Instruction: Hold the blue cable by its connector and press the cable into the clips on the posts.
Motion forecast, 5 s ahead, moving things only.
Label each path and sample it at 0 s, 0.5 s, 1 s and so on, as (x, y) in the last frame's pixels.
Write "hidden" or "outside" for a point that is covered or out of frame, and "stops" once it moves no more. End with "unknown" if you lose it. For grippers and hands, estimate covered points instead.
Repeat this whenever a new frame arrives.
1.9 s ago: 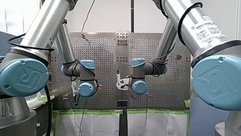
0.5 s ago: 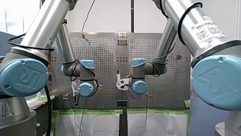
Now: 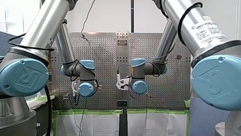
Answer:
blue cable: (86, 101) (86, 101) (86, 101) (86, 101) (85, 102) (85, 103) (85, 104) (84, 104) (79, 101) (78, 94) (78, 85)
robot's left gripper: (95, 83) (95, 83) (95, 83) (95, 83) (94, 85) (94, 87) (94, 87) (94, 87) (89, 88) (87, 78) (85, 65)
robot's right gripper: (128, 81) (128, 81) (128, 81) (128, 81) (128, 81) (125, 92) (125, 93) (125, 93) (131, 89) (128, 72) (124, 54)

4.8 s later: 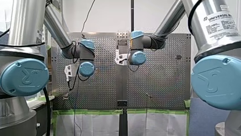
blue cable: (78, 89) (77, 79) (76, 73) (74, 70) (73, 67) (70, 64) (67, 64) (66, 65) (64, 66) (65, 67) (65, 68)
robot's left gripper: (86, 70) (84, 56) (84, 43) (83, 38) (79, 38) (74, 35) (74, 39) (73, 39) (73, 39) (73, 38) (74, 40)
robot's right gripper: (126, 61) (124, 45) (120, 47) (117, 41) (115, 30) (115, 29) (114, 31) (114, 34) (114, 33) (115, 34) (118, 38)

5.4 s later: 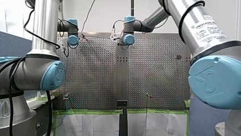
blue cable: (67, 69) (66, 69) (70, 69) (72, 69) (73, 69) stops
robot's left gripper: (75, 40) (75, 40) (76, 41) (76, 42) (78, 44) (77, 44) (77, 36) (80, 35) (81, 34) (80, 35) (83, 35)

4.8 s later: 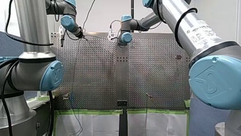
robot's left gripper: (81, 35) (87, 32) (94, 35) (91, 36) (92, 37) (92, 36) (92, 36) (93, 38) (100, 50) (107, 61) (105, 66)
robot's right gripper: (116, 39) (116, 39) (116, 40) (116, 40) (116, 40) (116, 40) (117, 40) (118, 44) (120, 51) (124, 57) (127, 62)

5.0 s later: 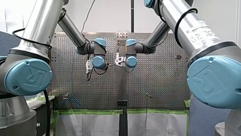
blue cable: (73, 67) (72, 66) (75, 65) (78, 65) (81, 65) (85, 66) (87, 67) (89, 68) (91, 68) (93, 67) (95, 67)
robot's left gripper: (105, 66) (106, 73) (107, 77) (108, 86) (112, 92) (121, 100) (128, 102) (131, 100) (134, 103) (136, 101) (138, 95)
robot's right gripper: (127, 62) (130, 69) (135, 86) (145, 103) (156, 112) (161, 112) (166, 108) (166, 105) (168, 102) (172, 99) (174, 97)

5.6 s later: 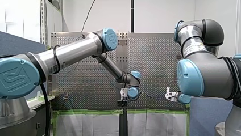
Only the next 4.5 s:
robot's left gripper: (137, 92) (138, 94) (139, 94) (140, 99) (141, 96) (140, 95) (139, 97) (136, 97) (135, 96) (132, 94)
robot's right gripper: (175, 96) (174, 96) (174, 96) (175, 98) (177, 94) (177, 92) (173, 91) (173, 90) (176, 91) (177, 91)

